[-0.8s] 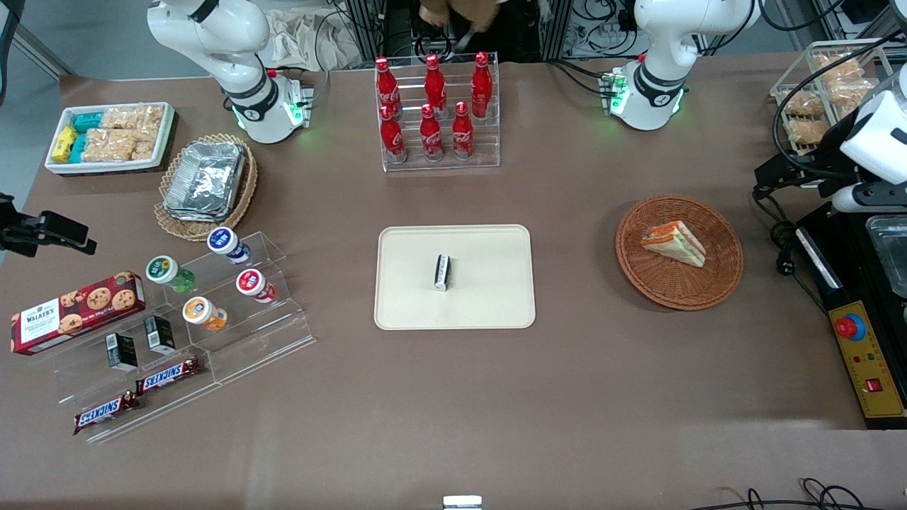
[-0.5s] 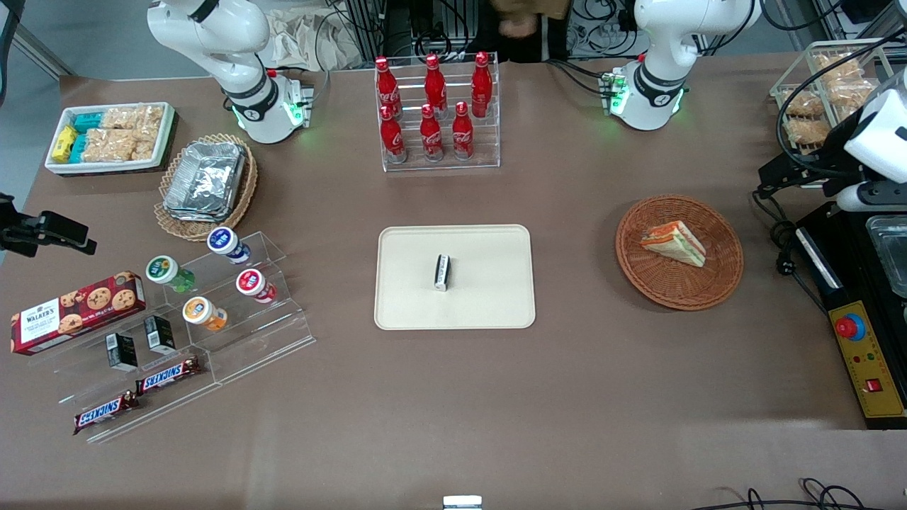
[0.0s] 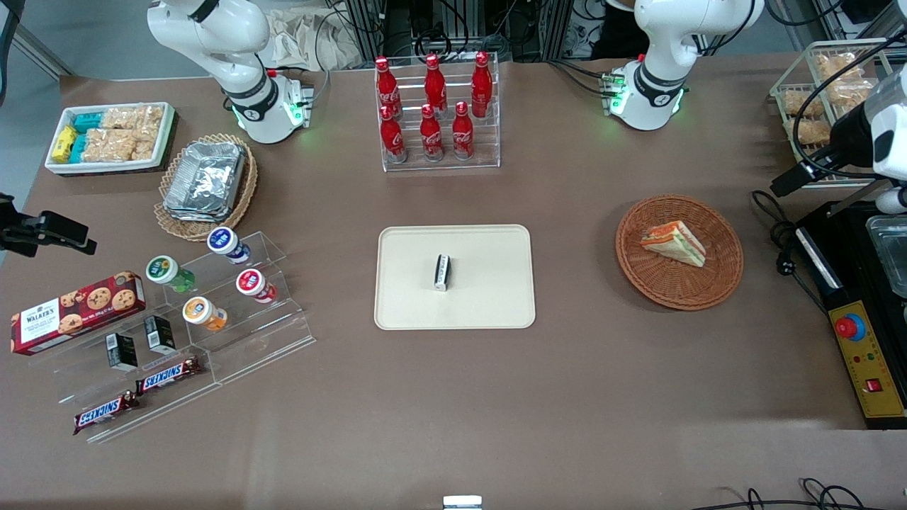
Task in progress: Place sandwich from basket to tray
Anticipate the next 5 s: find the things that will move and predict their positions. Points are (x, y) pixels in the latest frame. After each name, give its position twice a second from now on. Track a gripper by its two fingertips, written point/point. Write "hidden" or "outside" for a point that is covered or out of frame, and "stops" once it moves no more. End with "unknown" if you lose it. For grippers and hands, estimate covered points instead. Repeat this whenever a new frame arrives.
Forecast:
wrapped triangular sandwich: (675, 242) (675, 242) (675, 242) (675, 242) (675, 242) (675, 242) (675, 242) (676, 242) (684, 240) (695, 237) (668, 235)
gripper: (775, 194)/(822, 166) (749, 230)/(765, 188) (718, 245)/(724, 207) (711, 247)/(713, 211) (702, 251)/(704, 216) (677, 250)/(682, 216) (669, 247)/(675, 215) (668, 250)/(674, 222) (674, 246)/(677, 233) (692, 234)/(697, 225) (664, 217)/(675, 210)

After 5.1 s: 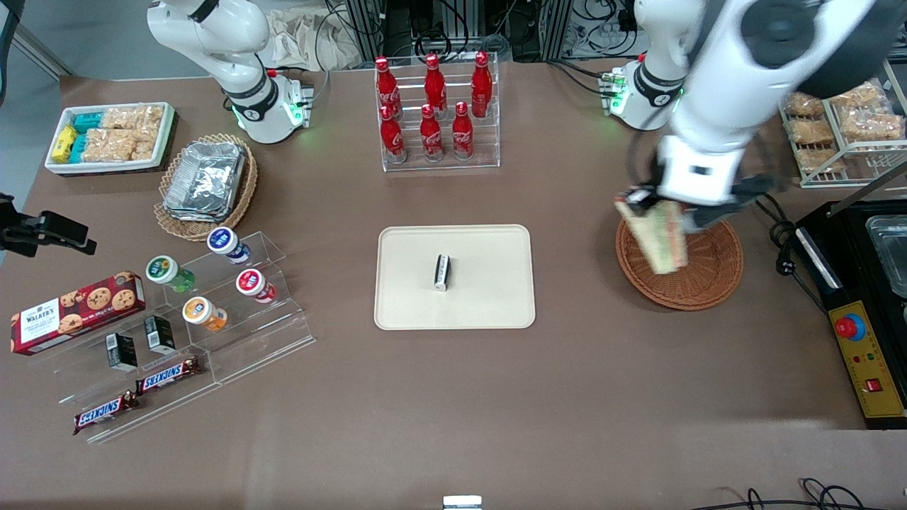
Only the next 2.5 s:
wrapped triangular sandwich: (656, 234) (519, 281) (512, 282) stops
gripper: (628, 218)/(640, 212) (512, 259)/(523, 257) (500, 271)/(510, 269) (496, 270)/(513, 266) (493, 272)/(532, 261) (591, 233)/(639, 212)

